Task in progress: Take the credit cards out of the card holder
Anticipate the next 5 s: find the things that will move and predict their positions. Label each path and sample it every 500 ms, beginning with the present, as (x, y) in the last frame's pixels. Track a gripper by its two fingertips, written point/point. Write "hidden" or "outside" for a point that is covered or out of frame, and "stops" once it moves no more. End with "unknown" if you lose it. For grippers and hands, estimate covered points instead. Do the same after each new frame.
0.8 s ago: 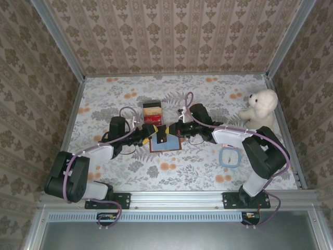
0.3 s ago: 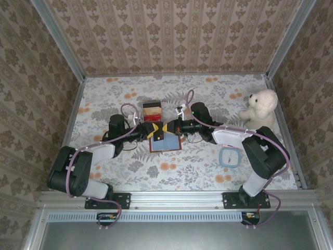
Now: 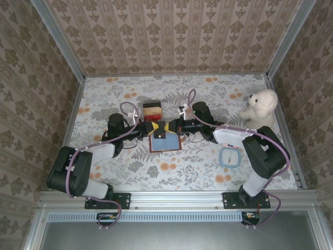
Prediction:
black credit card: (160, 130) (151, 126) (147, 104) (149, 104) (150, 105) stops
robot's left gripper: (157, 126)/(157, 126) (150, 123)/(150, 122) (147, 101)/(147, 101) (155, 97)/(155, 97) (153, 99)/(153, 100) (153, 104)/(153, 104) (153, 98)/(153, 104) (152, 79)/(158, 92) (135, 96)/(152, 103) (130, 131)/(146, 129) (146, 138)/(152, 136)
robot's right gripper: (165, 129)/(165, 129) (173, 130)/(186, 131) (185, 133)/(201, 132) (192, 131)/(208, 132) (190, 131)/(205, 132) (189, 131)/(204, 133) (188, 131)/(203, 132) (187, 133)/(202, 134) (179, 136)/(194, 135) (173, 142)/(182, 142) (172, 140)/(179, 140)

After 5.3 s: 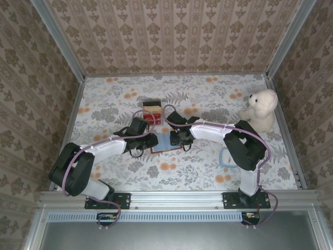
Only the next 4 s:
robot's left gripper: (151, 143)/(156, 141) (153, 143)/(156, 142) (159, 141)/(160, 141) (160, 141)/(161, 141) (131, 128)/(147, 122) (96, 130)/(114, 122) (93, 130)/(111, 125) (101, 121)/(120, 121) (103, 121)/(121, 122)
robot's right gripper: (174, 142)/(181, 142) (175, 143)/(181, 143) (173, 143)/(178, 143) (172, 144)/(177, 143) (170, 125)/(187, 123) (219, 115)/(240, 118) (235, 119)/(254, 124) (227, 115)/(247, 117) (225, 115)/(243, 116)

